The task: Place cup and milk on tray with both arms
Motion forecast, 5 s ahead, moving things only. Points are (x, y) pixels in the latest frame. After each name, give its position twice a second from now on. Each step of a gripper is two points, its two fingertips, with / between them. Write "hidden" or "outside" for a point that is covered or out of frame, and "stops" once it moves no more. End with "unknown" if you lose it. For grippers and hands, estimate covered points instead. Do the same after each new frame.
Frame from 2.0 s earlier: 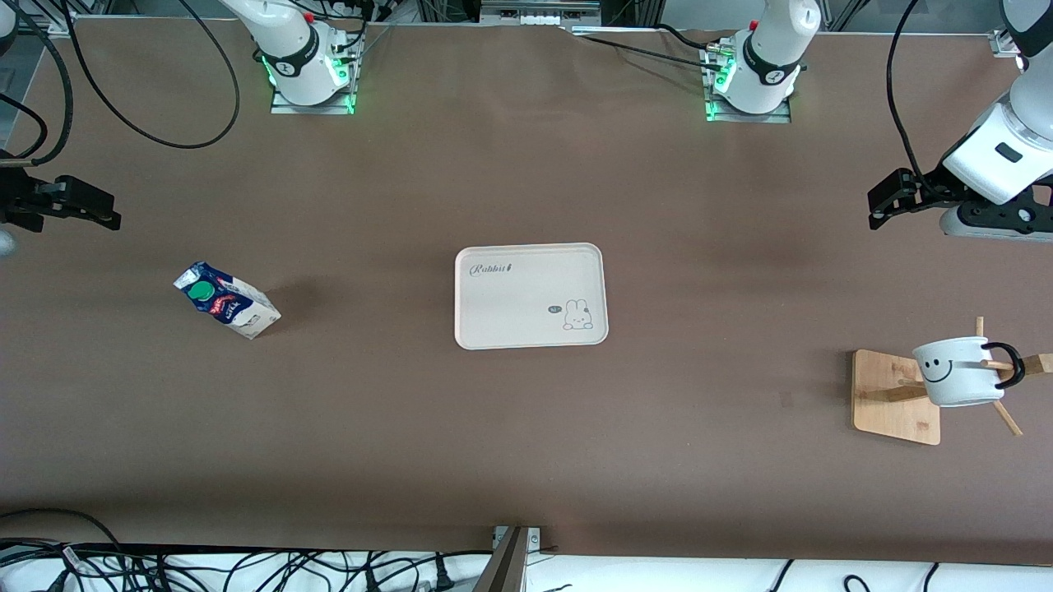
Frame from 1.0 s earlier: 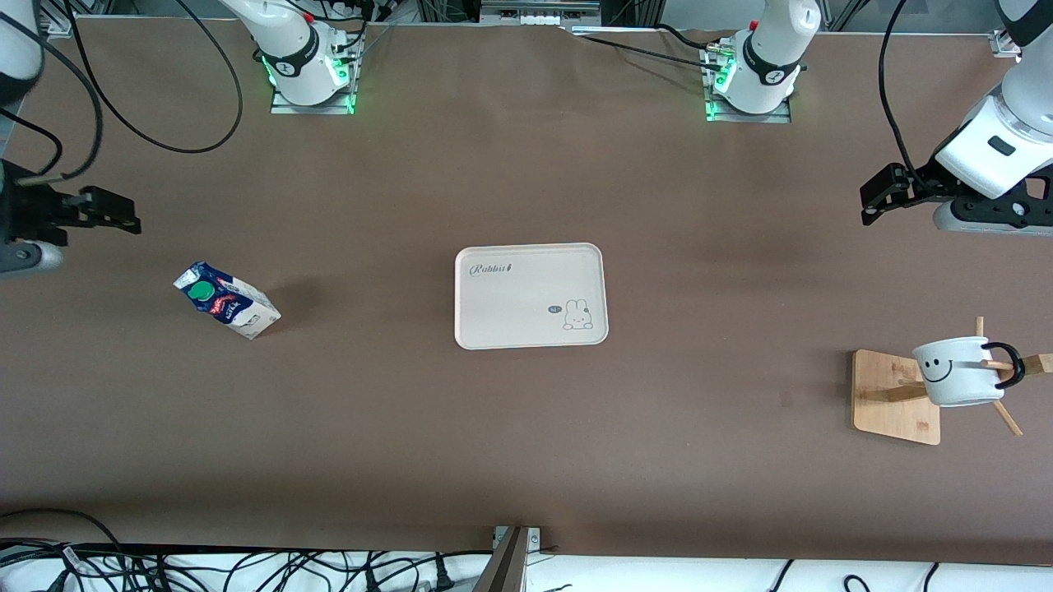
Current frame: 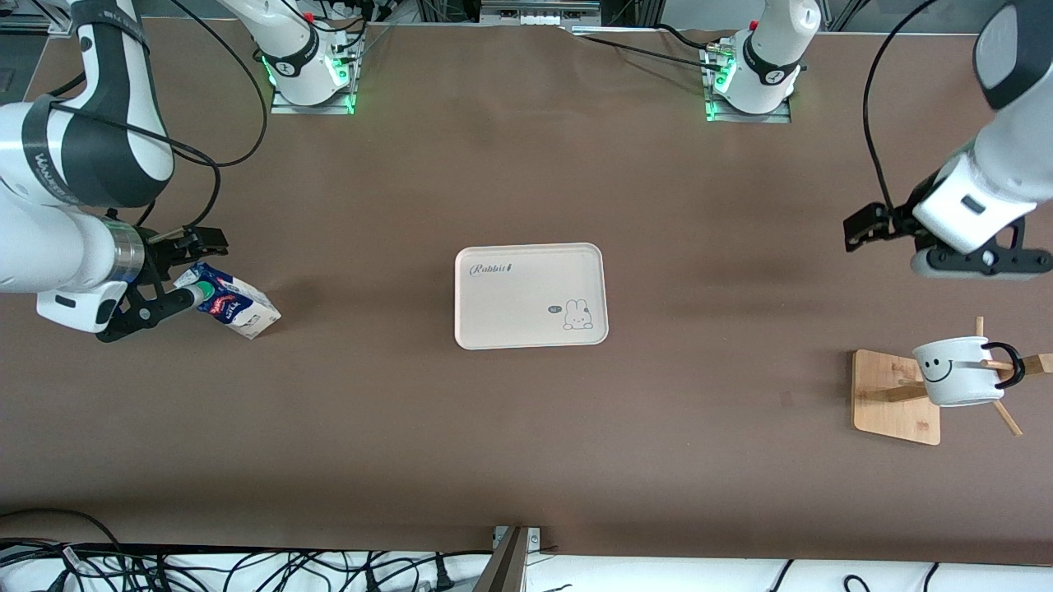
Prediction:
blue and white milk carton: (227, 301) (227, 301) (227, 301) (227, 301) (227, 301) (228, 301) (229, 301) (231, 301) (239, 297) (246, 290) (285, 286)
white smiley mug: (964, 372) (964, 372) (964, 372) (964, 372) (964, 372) (964, 373) (965, 376) (966, 378) (966, 378) (952, 364) (899, 313)
robot's left gripper: (849, 247)/(913, 248) (868, 276)/(923, 260) (888, 321)/(935, 303) (899, 323)/(941, 305) (907, 351)/(940, 336) (910, 363)/(936, 352) (915, 363)/(927, 359) (922, 362)/(927, 360) (925, 362)/(928, 361) (911, 341)/(914, 341) (871, 278)/(875, 279)
robot's right gripper: (167, 273)/(220, 250) (156, 293)/(197, 257) (156, 316)/(192, 277) (165, 319)/(198, 281) (183, 320)/(213, 283) (193, 312)/(221, 276) (198, 302)/(224, 267) (204, 297)/(226, 266) (212, 290)/(224, 271) (215, 281)/(226, 263) (243, 269)/(258, 254)

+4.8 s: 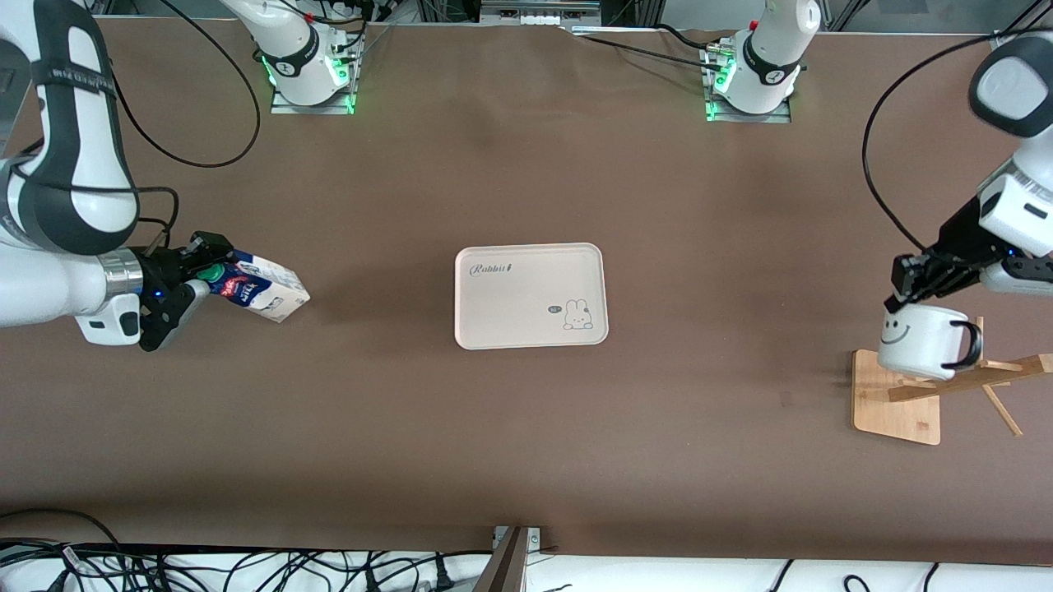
blue and white milk carton: (255, 285) (332, 289) (405, 288) (476, 283) stops
white smiley mug: (926, 342) (854, 265) (807, 220) (779, 199) (760, 185) (751, 180) (740, 181) (713, 231) (646, 268) (604, 273) (595, 273)
robot's left gripper: (889, 309)/(892, 309) (825, 212)/(829, 213) (795, 178)/(799, 179) (771, 159)/(776, 159) (749, 144)/(753, 144) (740, 140)/(744, 140) (734, 139)/(738, 139) (703, 207)/(707, 206) (622, 265)/(626, 264) (557, 259)/(560, 258) (554, 262)/(557, 261)
robot's right gripper: (224, 273)/(237, 257) (300, 272)/(318, 260) (414, 261)/(436, 255) (467, 261)/(489, 258) (474, 266)/(495, 263) (475, 270)/(496, 267) (465, 275)/(505, 267) (415, 259)/(469, 246) (238, 252)/(307, 246) (138, 271)/(206, 274) (60, 276)/(126, 273)

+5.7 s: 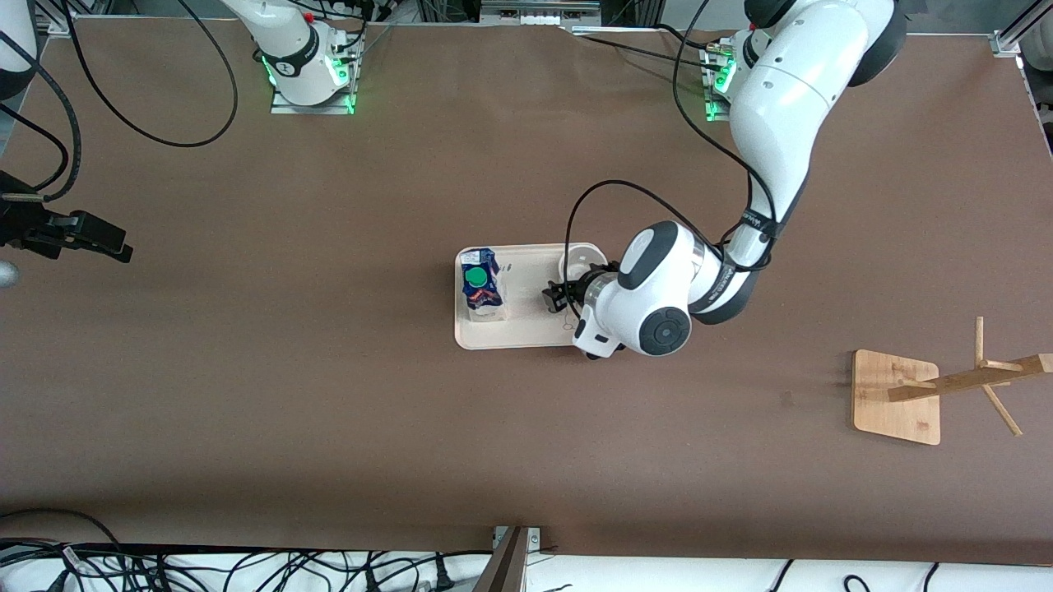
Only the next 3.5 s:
robot's left gripper: (552, 282)/(589, 267) (621, 254)/(674, 245) (745, 255)/(808, 262) (839, 232)/(912, 240) (867, 211)/(937, 216) (858, 207)/(928, 214) stops
robot's right gripper: (60, 253)/(126, 256) (70, 252)/(135, 258) (79, 253)/(143, 259) (80, 255)/(145, 258) (88, 249)/(161, 248) (60, 242)/(131, 247) (45, 241)/(114, 248) (48, 241)/(117, 247)

